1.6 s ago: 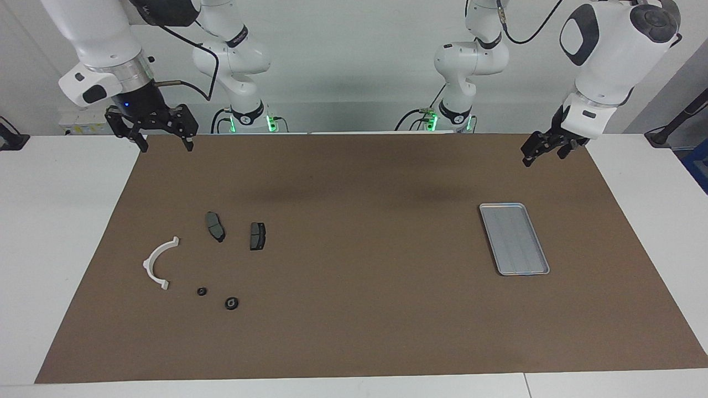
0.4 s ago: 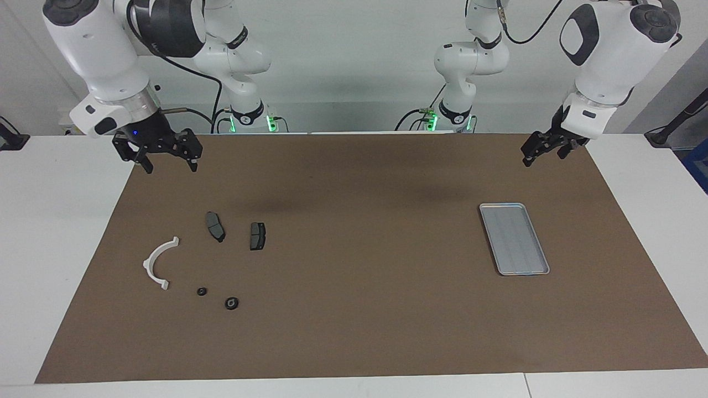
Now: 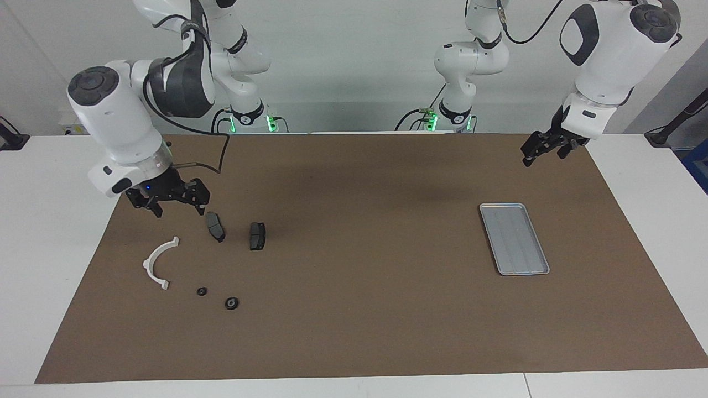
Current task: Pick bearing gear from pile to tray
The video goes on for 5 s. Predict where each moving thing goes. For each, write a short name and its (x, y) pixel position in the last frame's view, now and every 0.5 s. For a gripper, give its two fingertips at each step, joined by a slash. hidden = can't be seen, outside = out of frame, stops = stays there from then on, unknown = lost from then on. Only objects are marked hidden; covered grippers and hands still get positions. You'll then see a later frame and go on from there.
larger black bearing gear: (231, 303) (231, 303) (231, 303) (231, 303) (231, 303) (231, 303) (231, 303) (234, 302) (271, 291) (339, 270) (388, 251)
robot's right gripper: (162, 214)/(201, 212) (188, 258)/(224, 255) (202, 278)/(237, 275) (207, 295)/(238, 292) (213, 302)/(244, 300) (216, 305)/(244, 303) (221, 307)/(241, 306) (226, 308)/(239, 307) (259, 294)/(272, 295) (328, 269)/(339, 274) (378, 250)/(387, 256)

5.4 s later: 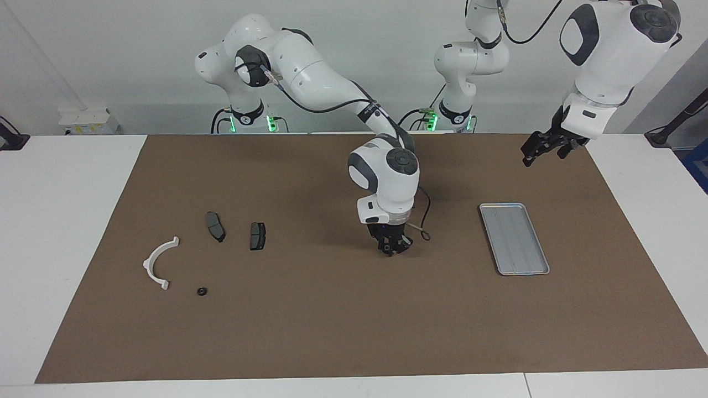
larger black bearing gear: (391, 250) (386, 249) (386, 249) (386, 249) (386, 249) (386, 249) (386, 249) (384, 250) (404, 250) (464, 232) (499, 225)
robot's left gripper: (529, 163)/(561, 156) (529, 163)/(561, 156) (529, 163)/(561, 156) (501, 174)/(528, 161) (408, 233)/(432, 216) (389, 261)/(411, 244) (374, 259)/(395, 242) (383, 257)/(392, 250) (400, 259)/(408, 252) (466, 239)/(475, 233) (504, 232)/(514, 229)
robot's right gripper: (382, 249)/(391, 255) (366, 248)/(392, 264) (311, 259)/(344, 270) (237, 284)/(273, 287) (202, 291)/(236, 291) (189, 295)/(224, 294) (189, 297)/(222, 297) (187, 296)/(218, 296) (188, 291)/(218, 291) (188, 292)/(215, 292) (196, 292)/(213, 292)

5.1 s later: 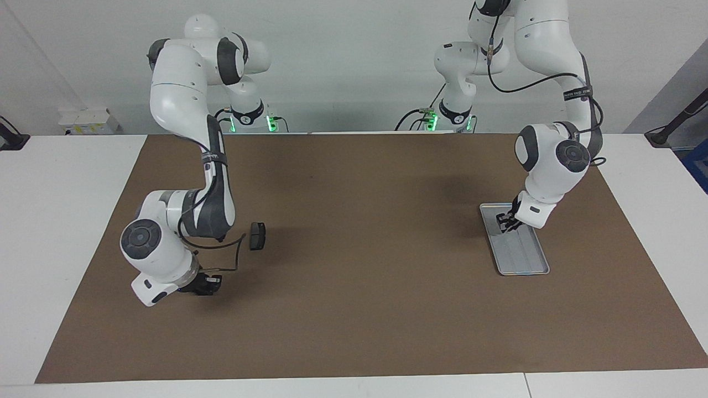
smaller black bearing gear: hidden hidden hidden hidden (360, 248) (388, 243) (391, 246) (389, 248) stops
robot's left gripper: (504, 231)/(514, 229) (515, 229)/(525, 227) (509, 227)/(519, 225) (507, 228)/(517, 226) (505, 228)/(515, 226) (499, 229)/(524, 223) (508, 234)/(535, 228) (512, 235)/(538, 228) (501, 236)/(527, 228) (450, 238)/(474, 226) (377, 251)/(401, 236)
robot's right gripper: (198, 292)/(211, 292) (201, 292)/(209, 292) (216, 281)/(224, 282) (281, 263)/(290, 266) (353, 245)/(360, 249) (378, 243)/(385, 247) (382, 245)/(389, 249) (382, 248)/(388, 252) (371, 245)/(392, 259) (326, 233)/(358, 245) (226, 213)/(268, 212)

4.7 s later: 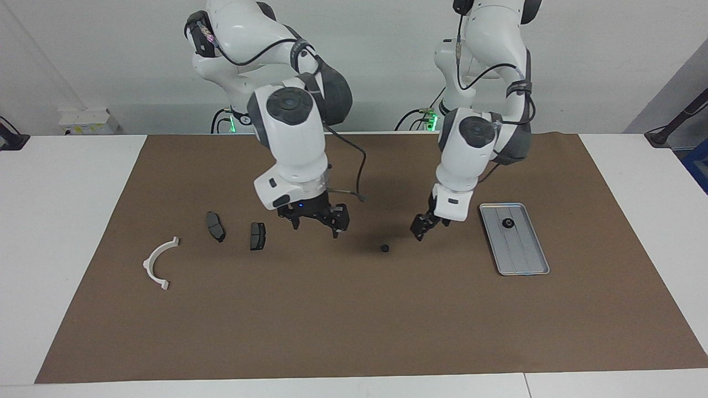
smaller black bearing gear: (385, 249) (385, 249) (385, 249) (385, 249) (385, 249) (409, 247) (476, 239) (495, 241) (512, 242) stops
robot's left gripper: (418, 240)/(442, 226) (375, 252)/(399, 237) (377, 252)/(396, 241) (379, 253)/(394, 244) (382, 252)/(390, 248) (402, 253)/(407, 249) (484, 243)/(491, 241) (519, 247)/(527, 245) (511, 249)/(518, 247) (514, 248)/(521, 246) (510, 247)/(530, 242)
robot's right gripper: (295, 226)/(331, 234) (192, 202)/(236, 200) (163, 170)/(206, 167) (164, 157)/(205, 154) (156, 151)/(197, 150) (152, 153)/(194, 152) (150, 150)/(192, 149) (148, 150)/(191, 148) (154, 153)/(195, 152) (158, 150)/(199, 148) (158, 149)/(199, 148)

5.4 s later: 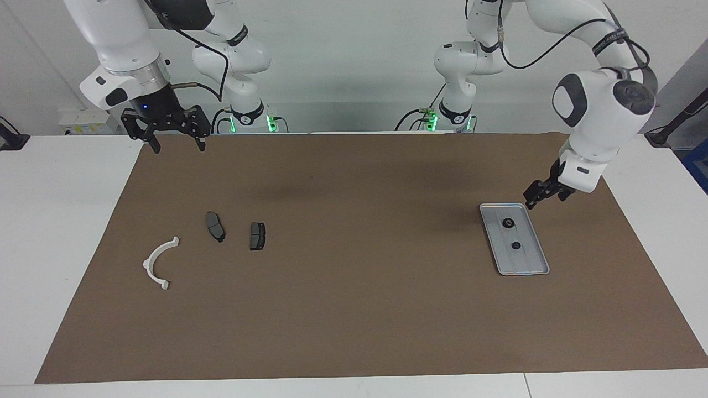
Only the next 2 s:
robot's left gripper: (532, 206)/(561, 198) (542, 159)/(574, 151) (549, 153)/(582, 145) (545, 156)/(579, 149) (542, 155)/(577, 151)

